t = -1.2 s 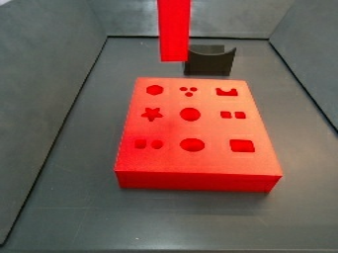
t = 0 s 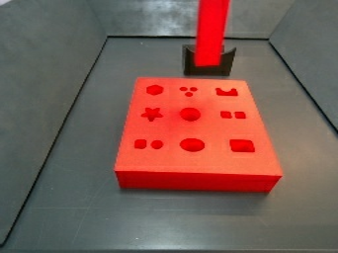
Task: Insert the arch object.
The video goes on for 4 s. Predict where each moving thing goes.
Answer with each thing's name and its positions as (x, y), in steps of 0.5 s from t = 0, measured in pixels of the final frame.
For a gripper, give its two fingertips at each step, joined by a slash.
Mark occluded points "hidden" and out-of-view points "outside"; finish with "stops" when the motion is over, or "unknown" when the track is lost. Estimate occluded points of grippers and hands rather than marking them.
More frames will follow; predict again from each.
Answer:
red arch peg: (212, 29) (229, 36) (244, 40) (244, 43) (242, 47) (240, 50) (235, 51) (232, 58) (230, 62)
gripper: outside (245, 3)/(219, 4) (261, 16)/(236, 17) (265, 18)/(240, 19) (257, 22)/(232, 22) (253, 29)/(229, 29) (246, 29)/(223, 29) (249, 38)/(226, 38) (243, 49)/(221, 49)

